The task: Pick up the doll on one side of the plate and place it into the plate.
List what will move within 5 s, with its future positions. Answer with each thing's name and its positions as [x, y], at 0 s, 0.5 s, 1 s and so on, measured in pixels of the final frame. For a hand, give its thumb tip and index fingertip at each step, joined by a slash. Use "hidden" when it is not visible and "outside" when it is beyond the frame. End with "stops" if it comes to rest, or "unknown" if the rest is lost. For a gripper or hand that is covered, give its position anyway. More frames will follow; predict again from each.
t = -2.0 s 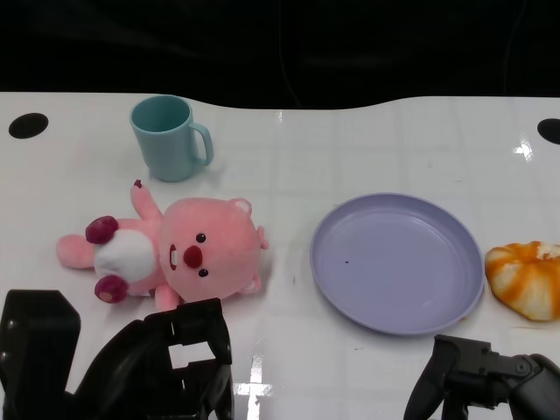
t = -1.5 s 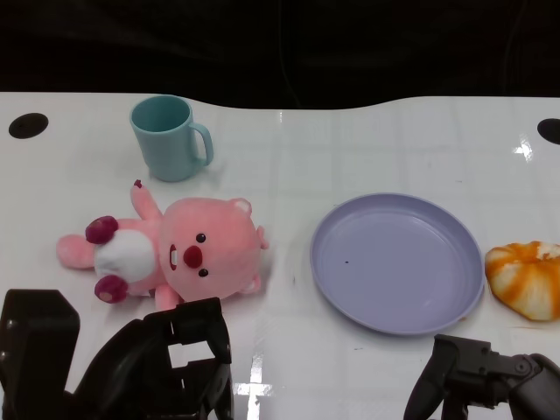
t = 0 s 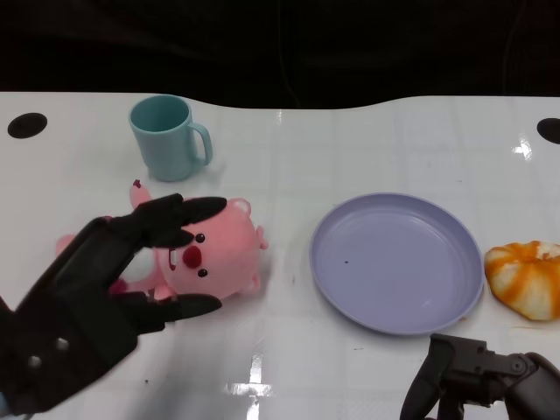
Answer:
pink plush doll: [173, 250] [173, 250] [173, 250] [173, 249] [174, 246] [179, 249] [187, 255] [214, 253] [268, 234] [321, 215] [363, 214]
left robot hand: [220, 304]/[226, 202] [184, 289]/[198, 176] [156, 284]/[178, 181] [145, 281]/[169, 201] [146, 279]/[164, 223] [151, 278]/[168, 230] [158, 280]/[175, 232] [184, 276]/[203, 222] [236, 257]/[257, 199] [288, 237]/[311, 176] [331, 235]/[359, 166]
right robot hand: [444, 418]/[403, 418] [445, 418]/[404, 418] [445, 418]/[404, 418] [445, 418]/[404, 418] [446, 418]/[405, 418] [447, 418]/[406, 418] [446, 418]/[405, 418] [442, 418]/[401, 418] [440, 418]/[398, 418] [437, 418]/[394, 418] [434, 418]/[390, 418]

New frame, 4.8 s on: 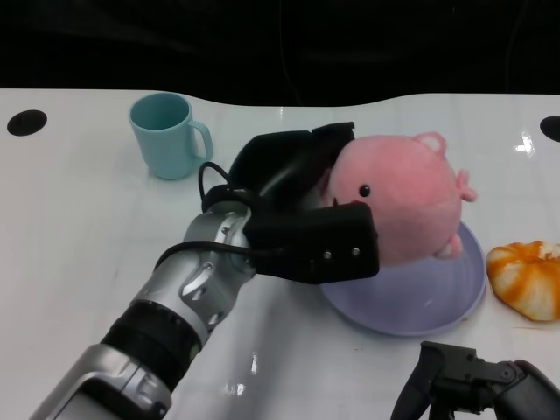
pink plush doll: [353, 204] [377, 229] [390, 241] [388, 237] stops
left robot hand: [319, 225]/[344, 162] [347, 251]/[381, 171] [362, 267]/[400, 168] [355, 267]/[389, 152] [344, 270]/[369, 158] [332, 281]/[344, 178] [284, 270]/[318, 242] [262, 344]/[280, 295] [247, 393]/[255, 331] [243, 403]/[248, 341] [241, 411]/[242, 348]
right robot hand: [435, 418]/[392, 418] [432, 418]/[388, 418] [430, 418]/[387, 418] [433, 418]/[389, 418] [437, 418]/[394, 418] [441, 418]/[398, 418] [441, 418]/[398, 418] [442, 418]/[399, 418] [443, 418]/[400, 418] stops

